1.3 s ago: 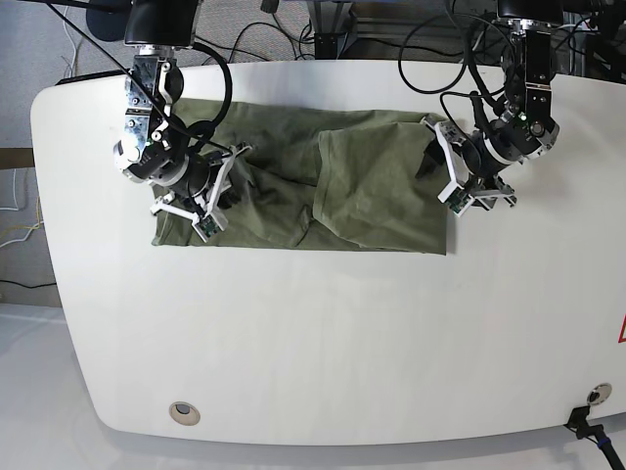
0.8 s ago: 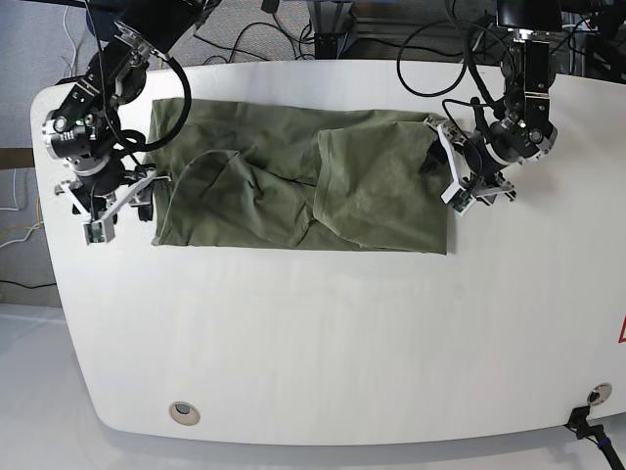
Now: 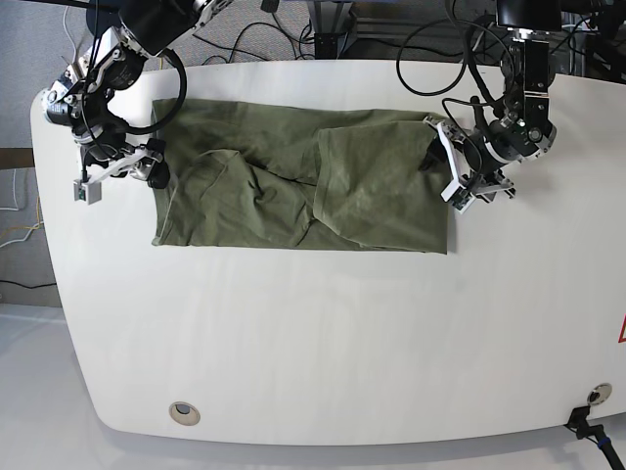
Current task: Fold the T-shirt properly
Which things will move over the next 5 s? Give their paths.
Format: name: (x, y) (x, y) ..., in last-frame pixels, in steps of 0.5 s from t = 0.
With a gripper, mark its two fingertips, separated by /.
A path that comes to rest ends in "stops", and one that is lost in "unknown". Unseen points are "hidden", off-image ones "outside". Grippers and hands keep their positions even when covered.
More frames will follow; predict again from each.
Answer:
olive green T-shirt: (301, 178) (302, 178) (307, 180) (329, 185) (361, 189) (367, 187) (373, 184) (374, 183) (374, 183) (374, 190) (375, 195)
robot's left gripper: (445, 196)/(423, 177) (445, 195)/(423, 177) (445, 195)/(423, 177) (445, 195)/(423, 177) (435, 191)/(414, 170) (437, 194)/(416, 173) (459, 228)/(438, 205) (478, 244)/(453, 223) (409, 168)/(400, 159) (426, 210)/(417, 202) (413, 250)/(405, 240)
robot's right gripper: (161, 191)/(127, 180) (182, 189)/(150, 178) (198, 188)/(184, 184) (242, 214)/(239, 214) (340, 220)/(338, 221) (374, 210)/(367, 214) (439, 224)/(424, 236) (355, 258)/(337, 268) (363, 257)/(342, 269) (320, 213)/(308, 218) (304, 227)/(290, 236)

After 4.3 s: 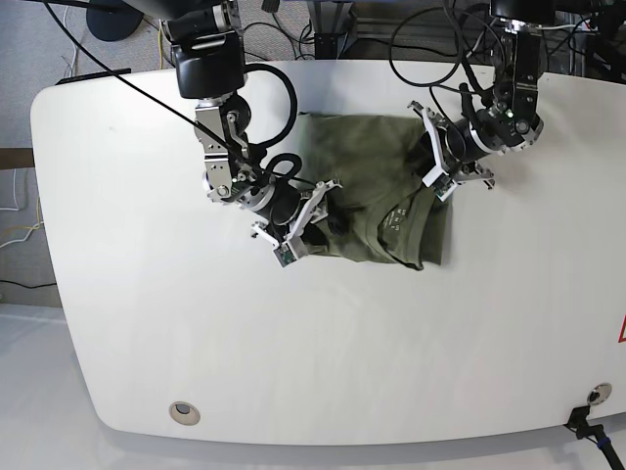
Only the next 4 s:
olive green T-shirt: (374, 188) (374, 193) (375, 198) (364, 207) (352, 213) stops
robot's left gripper: (420, 176)/(411, 168) (418, 239)/(410, 230) (411, 183)/(402, 173) (405, 200)/(397, 191) (450, 226)/(439, 218) (479, 149)/(467, 144) (471, 42)/(459, 37) outside outside
robot's right gripper: (341, 234)/(322, 243) (307, 183)/(295, 191) (330, 256)/(317, 262) (309, 214)/(297, 218) (265, 241)/(251, 246) (206, 154)/(192, 157) (183, 48)/(169, 49) outside outside

